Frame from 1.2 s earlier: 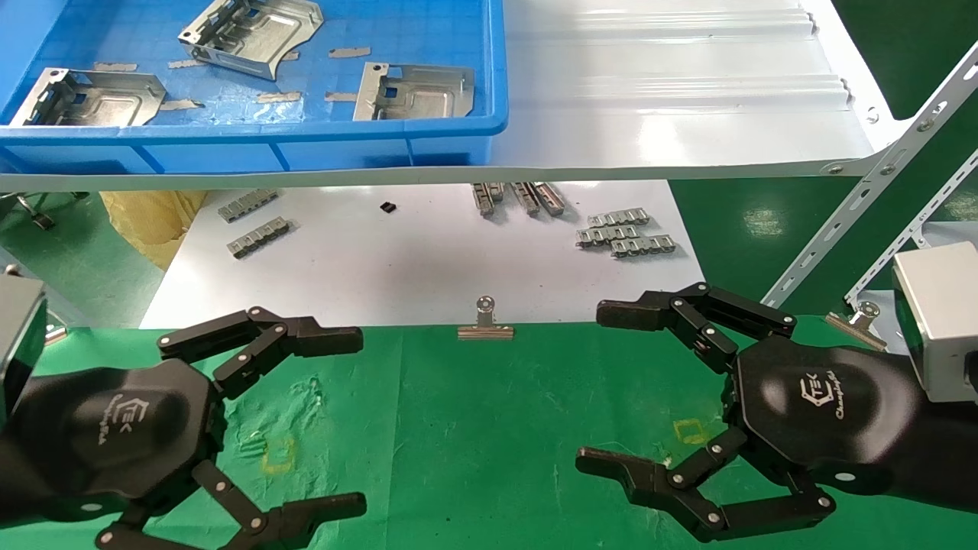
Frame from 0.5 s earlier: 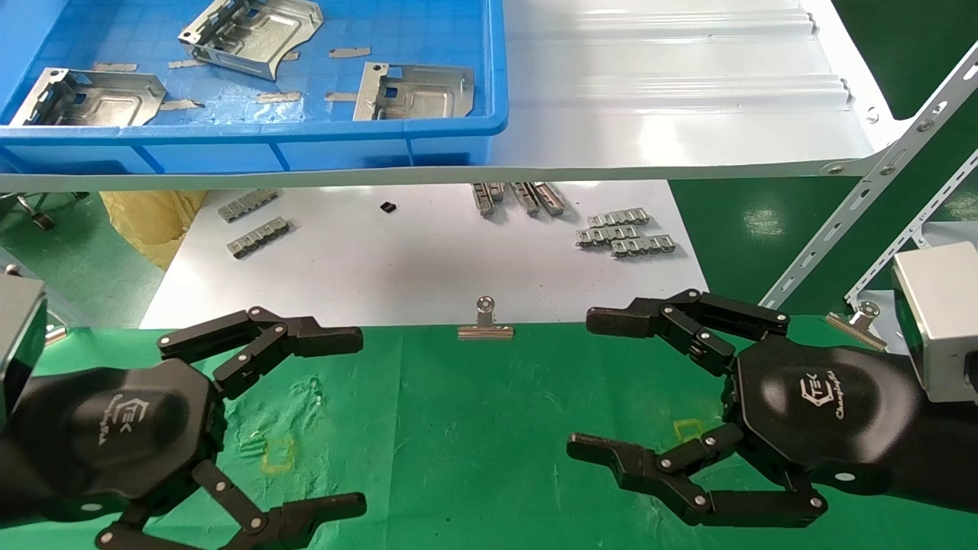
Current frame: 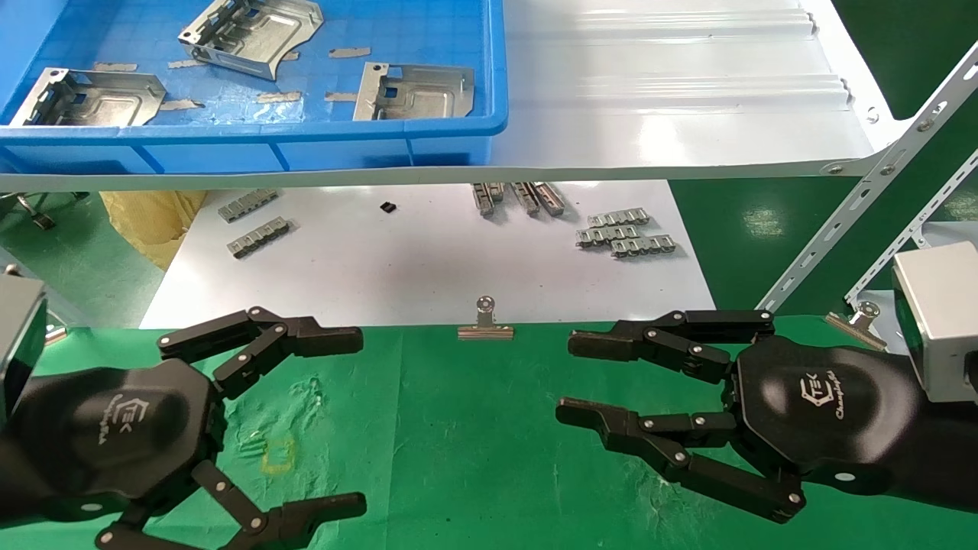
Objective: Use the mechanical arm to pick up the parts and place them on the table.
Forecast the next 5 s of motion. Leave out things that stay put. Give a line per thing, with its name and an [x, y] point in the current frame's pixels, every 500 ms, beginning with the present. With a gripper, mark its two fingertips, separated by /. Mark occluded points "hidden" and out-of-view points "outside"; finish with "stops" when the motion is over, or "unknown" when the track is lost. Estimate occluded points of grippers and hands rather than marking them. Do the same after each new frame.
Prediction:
stamped metal bracket: [252, 34] [252, 34] [252, 34] [252, 34] [252, 34] [256, 34] [267, 7] [397, 253] [372, 370] [299, 436] [276, 464]
robot's left gripper: [361, 483]/[357, 347] [356, 338]/[339, 225] outside outside [228, 9]/outside [230, 0]/outside outside [385, 84]/[380, 71] [347, 394]/[349, 381] [291, 419]/[293, 407] [290, 416]/[292, 401]
robot's right gripper: [569, 421]/[576, 334] [563, 388]/[566, 359] [563, 377]/[563, 370] [563, 379]/[564, 368] [564, 399]/[568, 350] [574, 433]/[582, 325] [585, 454]/[595, 313] stops

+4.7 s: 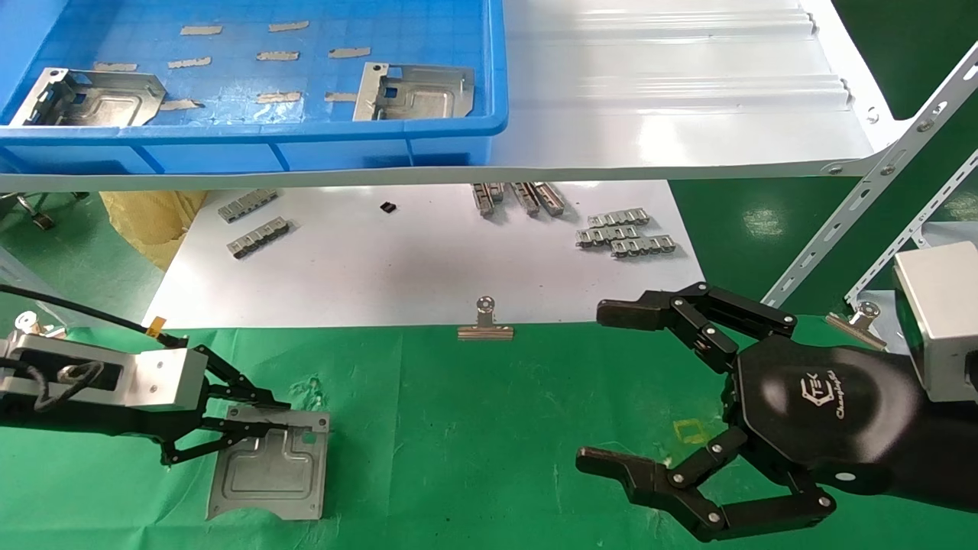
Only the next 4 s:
robot's left gripper: [286, 421]/[287, 410] [298, 406]/[299, 385] [304, 392]/[300, 345] [320, 401]/[313, 331] [344, 403]/[333, 321] [357, 415]/[347, 320] [361, 456]/[355, 335] [361, 496]/[358, 354] [361, 489]/[358, 351]

